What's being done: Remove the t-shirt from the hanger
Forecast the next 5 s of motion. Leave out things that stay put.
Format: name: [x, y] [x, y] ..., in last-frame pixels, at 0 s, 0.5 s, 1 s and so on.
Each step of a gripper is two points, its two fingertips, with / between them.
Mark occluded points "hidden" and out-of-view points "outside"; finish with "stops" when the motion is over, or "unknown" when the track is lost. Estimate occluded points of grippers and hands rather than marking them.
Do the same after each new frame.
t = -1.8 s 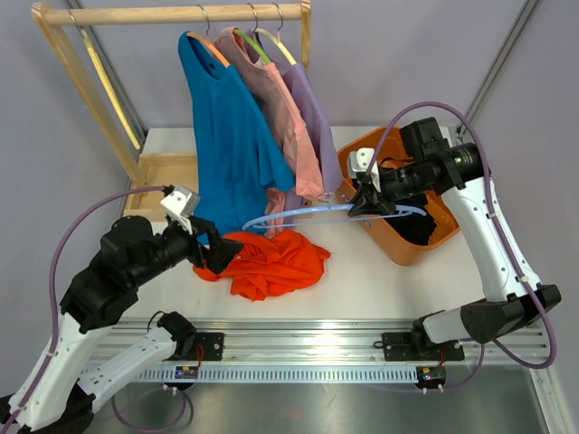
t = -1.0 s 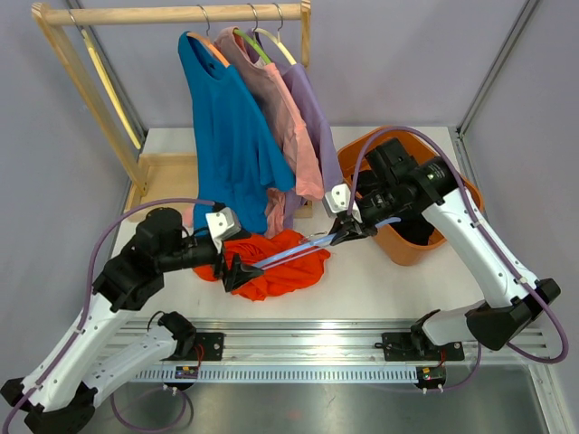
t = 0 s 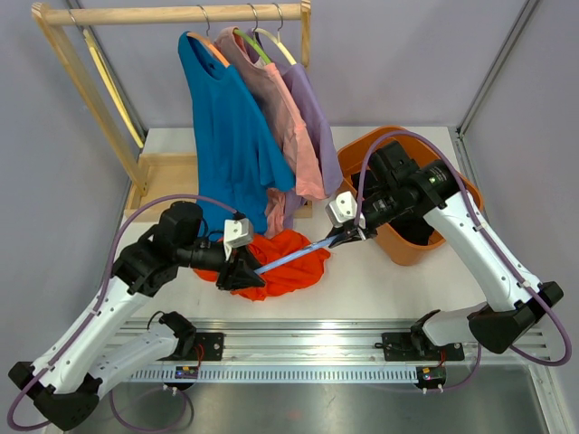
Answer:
light blue hanger: [311, 248] [302, 261] [297, 269] [287, 253] [249, 195] [189, 133] [157, 107] [145, 84] [133, 73] [130, 78] [129, 84]
robot's left gripper: [265, 272]/[266, 283] [266, 287]/[266, 288] [266, 295]/[266, 296] [255, 290]/[255, 291] [230, 251]/[230, 253] [186, 180]/[188, 181] [173, 131]/[175, 130] [155, 91]/[156, 89] [145, 74]/[145, 72] [141, 78]/[142, 75] [143, 82]/[144, 74]
robot's right gripper: [328, 244]/[327, 241] [330, 252]/[328, 250] [330, 259]/[322, 239] [345, 218]/[345, 183] [370, 166]/[385, 139] [373, 163]/[389, 140] [369, 164]/[385, 143] [367, 167]/[382, 147] [365, 169]/[380, 149] [365, 171]/[379, 150] [365, 174]/[379, 152]

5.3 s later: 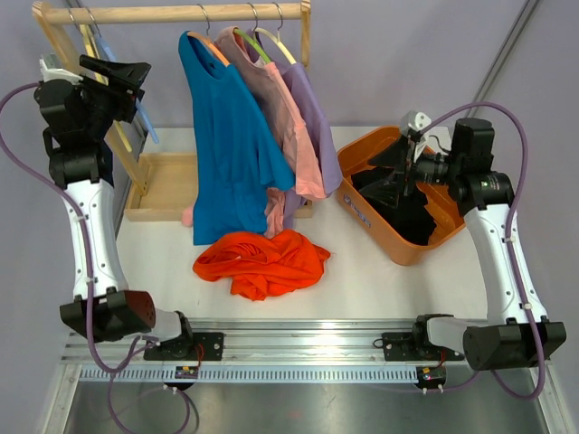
red-orange t-shirt: [264, 263] [264, 263] [265, 264] [272, 265] [308, 249] [376, 171] [391, 177] [406, 184] [416, 188] stops
robot's left gripper: [140, 88]/[144, 64] [130, 122]/[144, 97] [144, 218]/[173, 202] [146, 246]/[176, 229] [156, 234]/[184, 220] [161, 225]/[188, 212] [164, 219]/[190, 207] [169, 213]/[193, 202] [171, 204]/[193, 190] [187, 192]/[211, 179] [196, 150]/[227, 136]
robot's right gripper: [359, 191]/[367, 164] [321, 259]/[306, 228] [284, 291]/[264, 267] [277, 273]/[276, 265] [306, 237]/[306, 237] [395, 153]/[395, 153] [407, 160]/[407, 160] [422, 192]/[422, 192] [418, 181]/[437, 174] [403, 158]/[420, 146] [358, 203]/[367, 190]

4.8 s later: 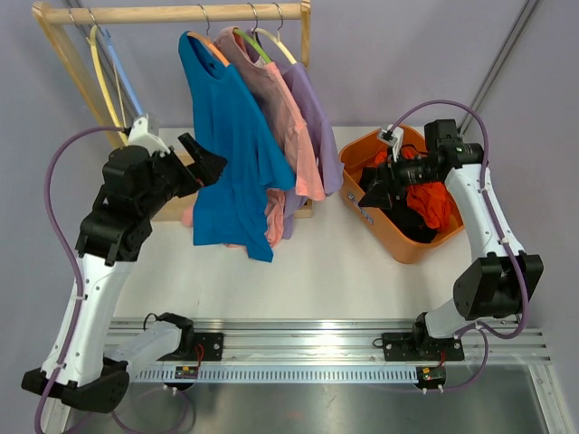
blue t-shirt: [232, 152] [232, 152] [232, 152] [232, 152] [224, 150] [220, 152] [221, 156] [221, 170] [220, 229] [226, 244] [227, 245]
orange hanger: [217, 61] [217, 61] [217, 61] [217, 61] [216, 57] [215, 62] [215, 77] [217, 104] [225, 194] [234, 231] [233, 231]
robot's left gripper: [195, 171]/[225, 159] [199, 90]/[229, 71] [198, 65]/[215, 45] [213, 54]/[221, 41] [219, 44]/[219, 44] [218, 46]/[218, 45] [223, 48]/[224, 47] [225, 106]/[225, 106] [235, 205]/[236, 205] [241, 239]/[241, 239] [240, 238]/[240, 238]
robot's right gripper: [360, 203]/[368, 189] [357, 202]/[366, 189] [357, 206]/[367, 193] [357, 206]/[367, 193] [358, 206]/[367, 192] [358, 207]/[368, 193] [359, 209]/[368, 194] [358, 221]/[361, 200] [315, 238]/[311, 215] [274, 213]/[291, 201] [249, 204]/[268, 200]

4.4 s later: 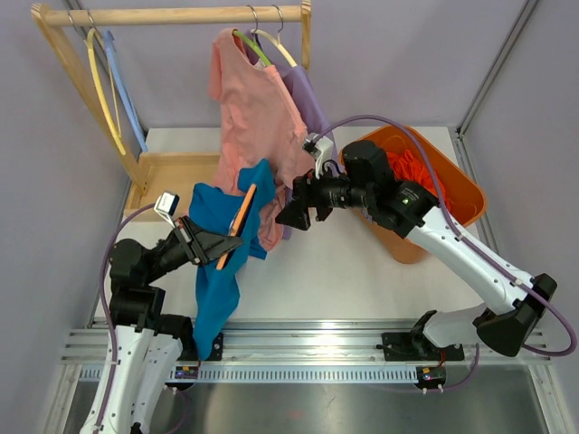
blue t-shirt: [226, 244] [227, 245] [227, 245] [229, 244] [239, 234] [243, 217] [251, 207] [253, 221] [255, 244] [261, 248] [258, 262]
orange hanger: [234, 231] [234, 231] [233, 230] [232, 228] [230, 220] [231, 208] [232, 206] [238, 206] [244, 230] [247, 241] [246, 249]
robot's left gripper: [242, 238]/[242, 238] [240, 238]/[240, 238] [239, 237]/[239, 237] [239, 237]/[238, 237] [240, 213]/[240, 213] [241, 218]/[241, 219] [241, 221]/[241, 222] [240, 228]/[240, 228] [244, 249]/[244, 249] [248, 261]/[247, 261] [250, 264]/[250, 264]
robot's right gripper: [277, 218]/[294, 203] [249, 206]/[269, 202] [247, 195]/[260, 193] [260, 183]/[260, 183] [246, 202]/[246, 202] [255, 129]/[255, 129] [277, 90]/[277, 90] [307, 114]/[307, 114] [319, 164]/[319, 164] [329, 144]/[329, 144] [320, 163]/[324, 152]

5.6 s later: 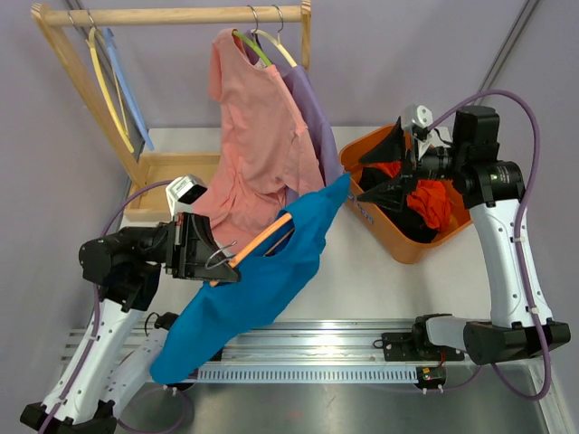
blue t-shirt: [251, 282] [255, 279] [267, 267] [282, 255] [273, 262] [265, 266] [265, 266] [266, 265] [267, 263] stops
orange hanger: [239, 262] [240, 261] [241, 259] [249, 252] [253, 245] [253, 240] [254, 237] [254, 235] [256, 234] [260, 224] [272, 201]
robot's left gripper: [239, 274]/[239, 274] [240, 271]/[239, 271] [241, 272]/[240, 272] [245, 266]/[245, 266] [246, 258]/[245, 257] [257, 248]/[257, 248] [259, 242]/[259, 241] [259, 240]/[259, 240] [259, 243]/[259, 243] [260, 234]/[259, 233] [260, 224]/[260, 224]
robot's right gripper: [358, 195]/[359, 161] [352, 202]/[347, 169] [369, 148]/[369, 148] [404, 141]/[404, 141] [350, 204]/[350, 202] [350, 189]/[359, 170] [306, 194]/[320, 184] [297, 184]/[308, 183] [324, 164]/[324, 164] [334, 166]/[334, 166] [329, 176]/[329, 176]

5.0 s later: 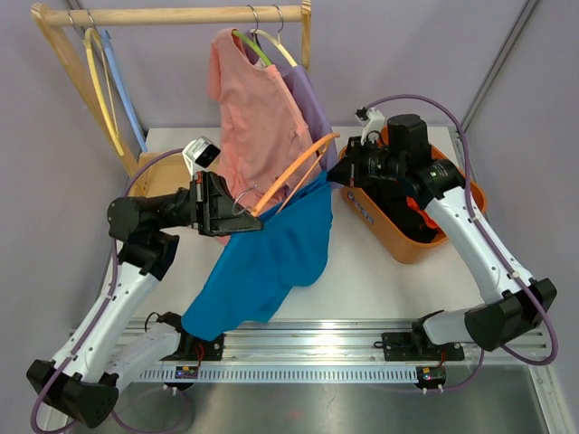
blue t-shirt: [266, 260] [270, 267] [266, 281] [267, 281] [270, 280] [272, 276] [274, 271] stops
orange hanger: [273, 199] [285, 212] [300, 222] [305, 230] [314, 234] [323, 234] [332, 231] [333, 231] [329, 230] [333, 226] [342, 223]
robot's left gripper: [260, 224]/[260, 224] [276, 232]/[276, 232] [293, 238]/[293, 238] [297, 244]/[297, 244] [299, 242]/[299, 242] [277, 194]/[290, 200] [263, 232]/[287, 234] [260, 224]/[276, 224] [258, 218]/[258, 218] [235, 208]/[235, 208] [224, 223]/[244, 221]
robot's right gripper: [329, 176]/[329, 176] [345, 200]/[346, 199] [355, 216]/[356, 191] [326, 232]/[315, 202] [315, 228]/[314, 226] [338, 234]/[337, 231] [326, 222]/[327, 220] [321, 220]/[321, 218] [323, 222]/[323, 220] [343, 221]/[343, 219] [359, 219]/[359, 217]

